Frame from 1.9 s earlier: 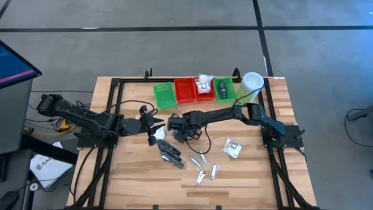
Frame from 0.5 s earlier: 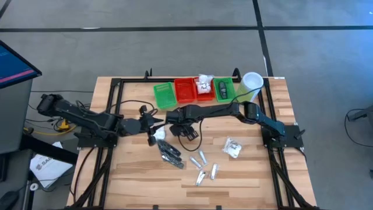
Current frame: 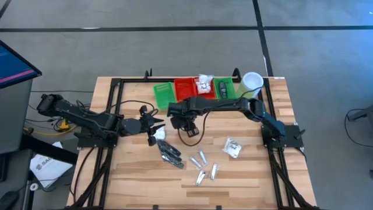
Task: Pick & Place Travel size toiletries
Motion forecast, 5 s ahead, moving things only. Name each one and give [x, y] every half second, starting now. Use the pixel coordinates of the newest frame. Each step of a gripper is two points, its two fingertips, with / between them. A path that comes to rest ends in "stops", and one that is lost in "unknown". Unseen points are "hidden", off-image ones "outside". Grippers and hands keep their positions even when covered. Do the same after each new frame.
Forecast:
dark wrapped toiletry packet: [176, 122] [182, 110] [199, 103] [212, 97] [220, 93] [222, 92] [221, 92] [220, 92] [220, 92] hidden hidden
robot's left gripper: [164, 120]/[165, 124] [164, 121]/[165, 124] [163, 121]/[164, 124] [163, 121]/[164, 124] [163, 121]/[164, 124] [163, 121]/[164, 124] [163, 121]/[164, 124] [163, 121]/[164, 124] [163, 121]/[164, 124] [163, 122]/[164, 125] [158, 129]/[159, 132]
robot's right gripper: [185, 126]/[183, 119] [190, 116]/[190, 109] [201, 112]/[202, 105] [214, 97]/[219, 92] [218, 90]/[223, 86] [219, 88]/[226, 84] [219, 87]/[226, 83] [218, 86]/[225, 82] [213, 87]/[220, 83] [197, 107]/[201, 100] [193, 123]/[195, 115]

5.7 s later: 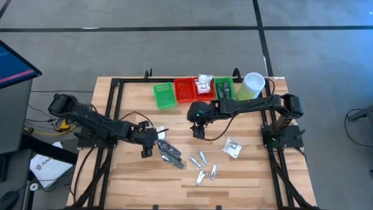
white plastic pouch: [159, 132] [158, 132] [159, 132] [162, 132] [167, 124] [172, 113] [172, 111] [173, 108] [172, 106] [172, 106] [178, 102]
robot's left gripper: [154, 137]/[155, 144] [151, 134]/[151, 139] [151, 135]/[151, 135] [156, 130]/[156, 130] [161, 120]/[161, 120] [165, 110]/[165, 110] [168, 108]/[168, 108] stops
robot's right gripper: [190, 129]/[191, 120] [188, 128]/[189, 119] [189, 128]/[190, 120] [186, 128]/[187, 119] [178, 132]/[178, 122] [177, 127]/[179, 117] [176, 125]/[178, 116] [175, 117]/[177, 111] [177, 111]/[179, 109] [178, 111]/[178, 111] [185, 106]/[185, 106]

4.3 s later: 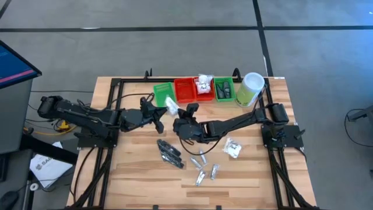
white plastic pouch: [172, 106] [173, 106] [185, 97] [196, 88] [203, 84] [204, 85] [204, 85] [204, 86] [204, 87] stops
robot's right gripper: [178, 110]/[178, 109] [180, 110]/[180, 110] [194, 102]/[194, 102] [206, 89]/[206, 89] [210, 86]/[210, 86] [212, 88]/[212, 88] [212, 87]/[212, 87] [211, 89]/[213, 86] [209, 91]/[214, 86] [209, 94]/[213, 90] [206, 92]/[209, 88]

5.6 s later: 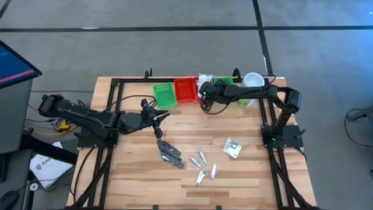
white plastic pouch: [233, 148] [233, 148] [233, 148] [233, 148] [232, 149] [231, 149] [230, 144] [223, 125] [217, 112] [212, 103] [207, 94]
robot's right gripper: [206, 97]/[210, 92] [216, 123]/[219, 116] [226, 138]/[229, 133] [230, 137]/[232, 133] [229, 138]/[232, 135] [229, 142]/[230, 138] [229, 138]/[229, 138] [225, 123]/[225, 123] [223, 101]/[223, 101] [218, 90]/[218, 90] [207, 87]/[207, 87]

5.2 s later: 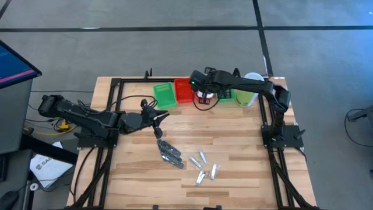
robot's left gripper: [168, 111]/[169, 113] [168, 112]/[169, 113] [167, 113]/[168, 115] [167, 113]/[168, 115] [167, 113]/[168, 115] [167, 113]/[168, 115] [169, 126]/[169, 128] [162, 138]/[162, 140] [161, 139]/[161, 141] [163, 143]/[163, 145] [163, 149]/[163, 151]
robot's right gripper: [204, 85]/[204, 85] [206, 85]/[206, 85] [203, 91]/[203, 91] [204, 87]/[204, 87] [202, 91]/[204, 87] [199, 96]/[202, 88] [190, 129]/[190, 122] [178, 150]/[178, 144] [175, 154]/[175, 148] [175, 157]/[175, 149] [173, 158]/[173, 150]

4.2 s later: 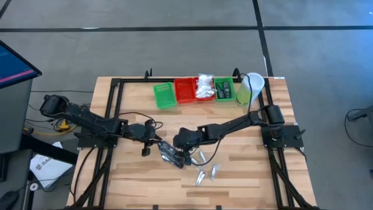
dark wrapped toiletry packet: [171, 148] [171, 148] [171, 148] [171, 149] [173, 152] [173, 152] [174, 149] [175, 145] [176, 138] [178, 117] [183, 101]
dark wrapped toiletry packet: [171, 155] [171, 155] [171, 155] [171, 155] [173, 156] [173, 156] [174, 151] [176, 147] [177, 143] stops
dark wrapped toiletry packet: [174, 161] [174, 161] [174, 161] [174, 161] [169, 164] [165, 164] [161, 161] [158, 156] [155, 152] stops
robot's left gripper: [162, 140]/[162, 142] [163, 147]/[163, 149] [163, 149]/[163, 151] [162, 152]/[162, 154] [164, 155]/[164, 157] [165, 154]/[165, 156] [166, 152]/[166, 154] [164, 150]/[164, 152] [164, 150]/[164, 152] [162, 147]/[162, 149] [162, 146]/[162, 147]
robot's right gripper: [174, 155]/[174, 148] [173, 158]/[173, 149] [173, 158]/[173, 149] [172, 155]/[173, 147] [170, 156]/[171, 148] [174, 153]/[175, 148] [173, 151]/[173, 150] [177, 143]/[177, 143] [177, 137]/[177, 137] [178, 116]/[178, 116] [183, 98]/[183, 98]

